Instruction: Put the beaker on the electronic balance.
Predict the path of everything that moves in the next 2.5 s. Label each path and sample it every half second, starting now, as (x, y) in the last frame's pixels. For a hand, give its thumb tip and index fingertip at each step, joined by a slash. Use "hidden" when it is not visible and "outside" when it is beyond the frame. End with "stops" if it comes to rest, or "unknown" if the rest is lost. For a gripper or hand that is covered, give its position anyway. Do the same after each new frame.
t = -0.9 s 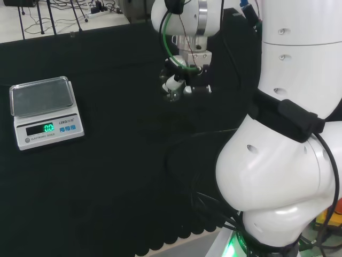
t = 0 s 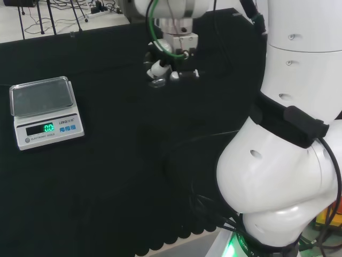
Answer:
clear glass beaker: (156, 75) (117, 72) (84, 71) (57, 75) (52, 86) (53, 90)
robot hand: (149, 77)/(150, 66) (111, 76)/(111, 64) (78, 76)/(77, 63) (50, 80)/(49, 67) (43, 90)/(43, 77) (45, 94)/(45, 81)

